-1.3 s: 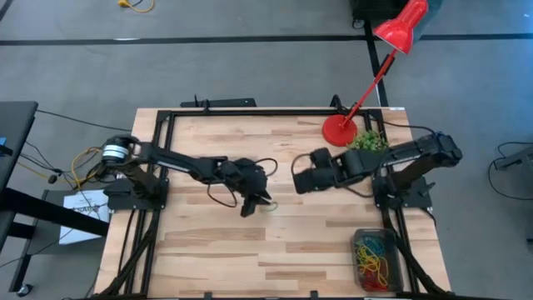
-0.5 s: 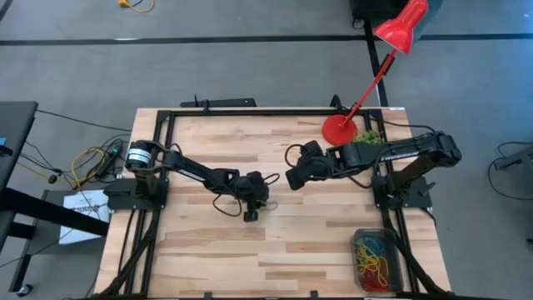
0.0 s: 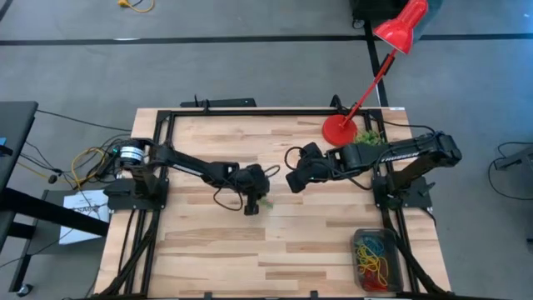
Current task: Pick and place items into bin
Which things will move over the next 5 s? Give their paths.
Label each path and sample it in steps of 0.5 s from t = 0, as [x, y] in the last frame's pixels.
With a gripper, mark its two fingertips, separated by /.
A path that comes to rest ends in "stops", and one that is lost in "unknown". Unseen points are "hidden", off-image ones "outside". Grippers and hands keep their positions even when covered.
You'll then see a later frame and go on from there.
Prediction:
green rubber band: [266, 203] hidden hidden hidden [267, 196] hidden [261, 156] stops
robot's left gripper: [265, 196]/[265, 196] [270, 184]/[270, 184] [259, 200]/[258, 206] [258, 195]/[258, 201] [259, 196]/[259, 196] [265, 181]/[265, 181] [259, 157]/[259, 157] stops
robot's right gripper: [296, 173]/[302, 169] [292, 174]/[298, 171] [294, 175]/[299, 172] [293, 175]/[298, 172] [293, 175]/[298, 172] [292, 179]/[298, 176] [288, 175]/[293, 172] [266, 159]/[270, 155] [262, 159]/[266, 154] [262, 156]/[263, 154] [265, 147]/[265, 147]

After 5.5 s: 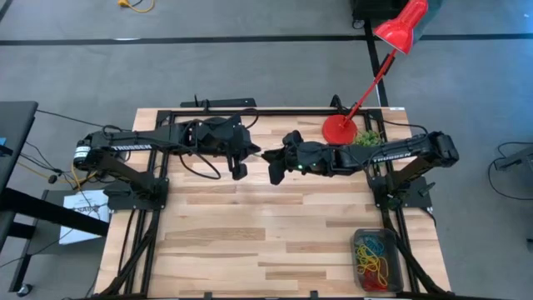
green rubber band: [261, 153] [257, 154] [260, 158] [259, 160] [259, 162] [259, 165] hidden hidden hidden [372, 263] [372, 262]
robot's left gripper: [260, 150]/[260, 150] [255, 150]/[255, 150] [260, 159]/[260, 159] [260, 158]/[260, 158] [258, 155]/[258, 156] [256, 154]/[257, 159] [251, 149]/[252, 154] [251, 148]/[252, 153] [251, 147]/[252, 153] [251, 147]/[251, 153] [240, 131]/[242, 137]
robot's right gripper: [262, 155]/[264, 153] [260, 160]/[265, 155] [259, 160]/[264, 156] [257, 163]/[261, 160] [259, 161]/[259, 161] [265, 164]/[265, 164] [324, 220]/[324, 220] [376, 250]/[376, 250] [385, 257]/[388, 256] [371, 260]/[378, 258] [348, 228]/[353, 224]

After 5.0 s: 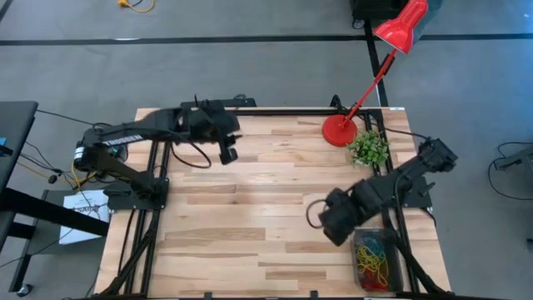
robot's left gripper: [240, 131]/[242, 137] [204, 103]/[207, 108] [145, 88]/[148, 94] [149, 103]/[151, 108] [166, 116]/[167, 119] [161, 124]/[161, 128] [176, 134]/[176, 138] [192, 144]/[192, 148] [201, 150]/[201, 154] [204, 152]/[205, 155] [205, 152]/[206, 155]
robot's right gripper: [348, 228]/[353, 224] [317, 188]/[321, 182] [322, 145]/[325, 139] [331, 143]/[332, 136] [332, 160]/[331, 154] [348, 157]/[347, 151] [353, 159]/[352, 153] [346, 161]/[345, 156] [341, 160]/[341, 155] [337, 166]/[338, 163] [340, 159]/[343, 156]

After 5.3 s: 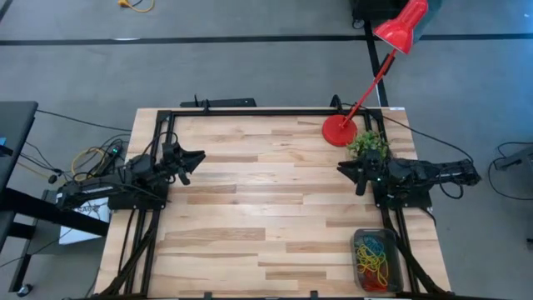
robot's right gripper: [337, 167]/[339, 164] [331, 176]/[331, 171] [327, 180]/[327, 175] stops

